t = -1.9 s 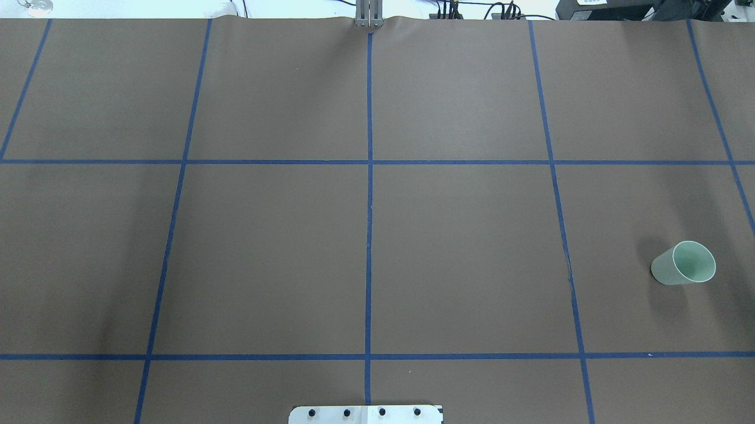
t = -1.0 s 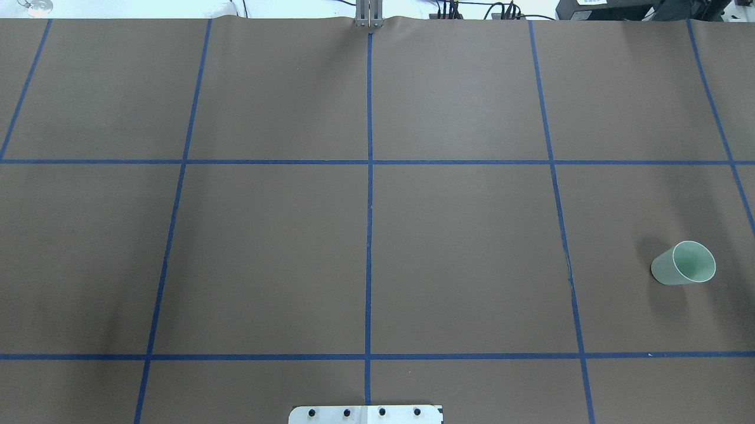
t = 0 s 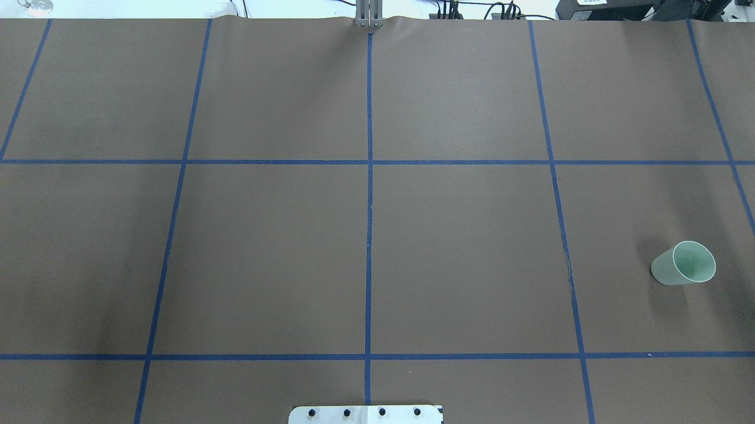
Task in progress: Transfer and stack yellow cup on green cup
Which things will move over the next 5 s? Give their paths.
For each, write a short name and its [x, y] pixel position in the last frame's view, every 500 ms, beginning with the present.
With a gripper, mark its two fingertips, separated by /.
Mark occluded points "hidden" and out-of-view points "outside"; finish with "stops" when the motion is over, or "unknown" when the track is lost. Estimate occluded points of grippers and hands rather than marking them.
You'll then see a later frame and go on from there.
robot's right gripper: outside outside outside [746, 177]/outside [738, 181]/outside [728, 188]/outside [724, 188]/outside [721, 187]/outside [715, 188]/[751, 178] [703, 186]/[740, 174] [699, 185]/[735, 173]

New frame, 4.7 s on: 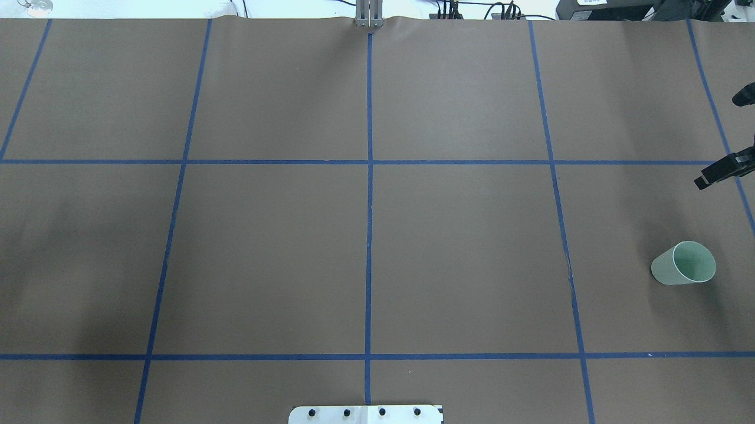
robot's right gripper: [700, 185]/[736, 173] [699, 186]/[735, 173] [698, 187]/[735, 175] [697, 189]/[734, 177] [697, 190]/[734, 178] [696, 190]/[733, 178] [694, 191]/[731, 179] [693, 190]/[730, 179] [691, 188]/[728, 177] [684, 179]/[721, 168] [678, 173]/[715, 162]

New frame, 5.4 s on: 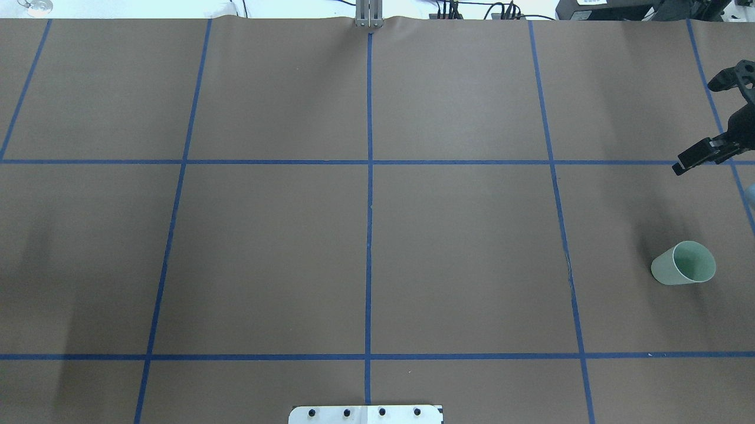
yellow cup: hidden [5, 140] [85, 84] [172, 81] [260, 92] [347, 103] [363, 124] [357, 148] [352, 182] [354, 188] [359, 195]
robot's left gripper: outside outside/[5, 153] [93, 91]/[123, 80] [197, 58]/[228, 57] [282, 77]/[312, 81] [349, 105]/[378, 114] [361, 133]/[386, 149] [342, 161]/[363, 184] [343, 175]/[363, 200] [346, 181]/[366, 206] [356, 203]/[376, 228]
robot's right gripper: [677, 170]/[713, 160] [676, 168]/[712, 157] [674, 166]/[711, 155] [669, 160]/[706, 149] [649, 137]/[687, 129] [571, 118]/[610, 115] [497, 122]/[537, 122] [448, 145]/[489, 143] [404, 173]/[446, 170] [382, 178]/[424, 175] [373, 190]/[415, 187]

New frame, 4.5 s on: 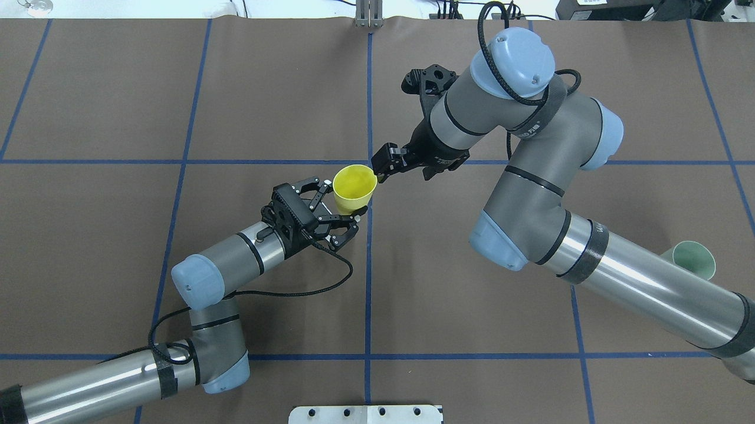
yellow cup: [354, 188] [360, 196] [366, 204] [370, 209] [369, 209] [365, 211] [427, 204] [543, 194] [647, 200] [708, 236] [711, 243]
robot's left gripper: [346, 183]/[367, 208] [356, 204]/[377, 229] [361, 203]/[382, 229] [364, 202]/[385, 228] [365, 201]/[386, 227] [360, 195]/[388, 228] [356, 192]/[387, 227] [348, 193]/[380, 226] [340, 187]/[375, 215] stops
robot's right gripper: [381, 178]/[423, 176] [373, 192]/[415, 188] [374, 200]/[412, 197] [378, 206]/[403, 205] [382, 210]/[393, 210] [383, 208]/[386, 208] [417, 190]/[419, 190] [546, 160]/[547, 160] [684, 207]/[685, 208] [740, 240]/[742, 240] [741, 244]/[743, 245]

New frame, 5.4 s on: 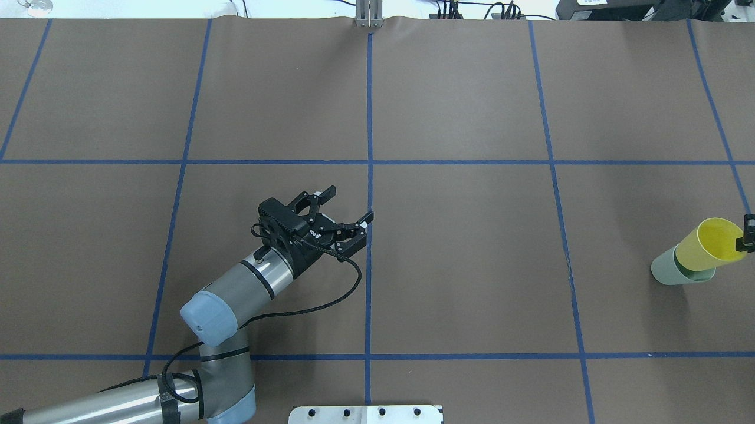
yellow cup: [710, 245] [705, 250] [700, 255] [695, 260] stops
robot's left gripper: [337, 189]/[373, 212] [338, 189]/[374, 212] [336, 189]/[371, 212] [295, 151]/[331, 166] [218, 86]/[256, 95] [108, 49]/[148, 57] [28, 41]/[65, 43] outside outside outside outside
robot's right gripper: [739, 246]/[741, 246] [739, 248]/[741, 248] [726, 244]/outside [696, 208]/[747, 221] [683, 163]/[731, 175] [690, 133]/[736, 141] [731, 123]/outside outside outside outside outside

